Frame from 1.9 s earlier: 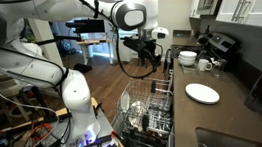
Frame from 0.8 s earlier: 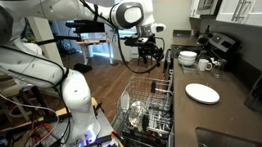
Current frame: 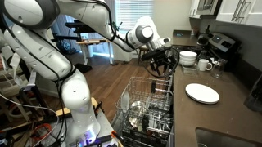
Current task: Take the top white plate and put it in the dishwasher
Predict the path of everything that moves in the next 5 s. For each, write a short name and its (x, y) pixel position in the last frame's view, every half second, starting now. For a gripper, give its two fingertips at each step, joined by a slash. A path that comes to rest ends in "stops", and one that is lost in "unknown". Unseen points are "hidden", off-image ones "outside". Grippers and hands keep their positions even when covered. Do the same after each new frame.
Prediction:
gripper: (174, 72)/(161, 76) (182, 78)/(169, 82) (184, 78)/(172, 83) (186, 75)/(174, 81) (188, 78)/(176, 84) (191, 80)/(180, 87) (191, 81)/(180, 87) (191, 78)/(181, 85) (188, 78)/(179, 86) (189, 80)/(180, 88) (193, 82)/(184, 90)

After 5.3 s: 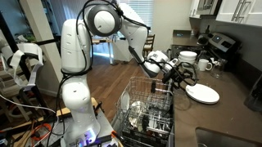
gripper: (196, 82)/(186, 90) (194, 82)/(184, 89) (193, 82)/(182, 89) (192, 82)/(183, 87) (191, 81)/(181, 88) (191, 83)/(182, 90) (191, 84)/(183, 90) (191, 85)/(185, 90) (191, 85)/(184, 90) (191, 86)/(184, 91) (191, 88)/(187, 91)

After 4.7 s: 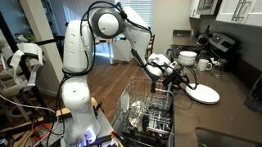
gripper: (191, 87)/(186, 91) (191, 88)/(188, 91) (192, 88)/(188, 91) (191, 90)/(189, 91) (191, 90)/(190, 91) (189, 88)/(188, 89) (187, 87)/(186, 87) (185, 86)/(185, 87) (185, 86)/(183, 88) (187, 85)/(181, 89) (189, 84)/(180, 90)

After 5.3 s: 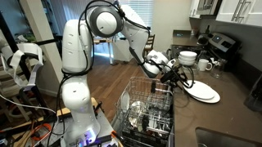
white plate: (199, 89) (199, 89) (199, 89) (196, 88) (196, 85) (195, 84) (191, 84) (188, 85) (184, 84) (181, 82) (179, 80)
gripper: (189, 85)/(183, 89) (186, 87)/(185, 87) (186, 86)/(186, 86) (183, 84)/(183, 84) (183, 81)/(182, 82) (181, 80)/(180, 80) (177, 79)/(176, 80) (175, 81)/(175, 81) (171, 82)/(171, 82) (168, 80)/(168, 81) (166, 78)/(166, 79)

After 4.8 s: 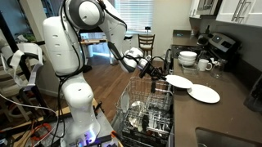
white plate: (179, 82) (178, 79) (176, 80) (171, 80) (166, 79) (163, 79) (160, 78) (155, 76) (151, 78) stops
gripper: (166, 79)/(166, 80) (165, 76)/(165, 77) (163, 78)/(163, 79) (159, 78)/(158, 78) (153, 78)/(153, 78) (153, 78)/(152, 79) (149, 77)/(149, 77) (143, 76)/(143, 77) (139, 77)/(139, 77) stops

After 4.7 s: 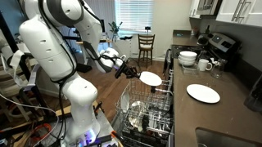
white plate: (150, 79) (150, 78) (147, 81) (142, 86) (140, 89) (140, 89) (139, 90) (137, 91) (135, 92) (134, 94) (133, 95)
gripper: (140, 77)/(140, 77) (139, 76)/(139, 77) (136, 79)/(135, 79) (133, 82)/(133, 83) (134, 85)/(134, 85) (134, 85)/(133, 85) (134, 85)/(133, 85) (133, 87)/(132, 87) (130, 87)/(129, 87) (129, 88)/(129, 88) (130, 90)/(129, 89)

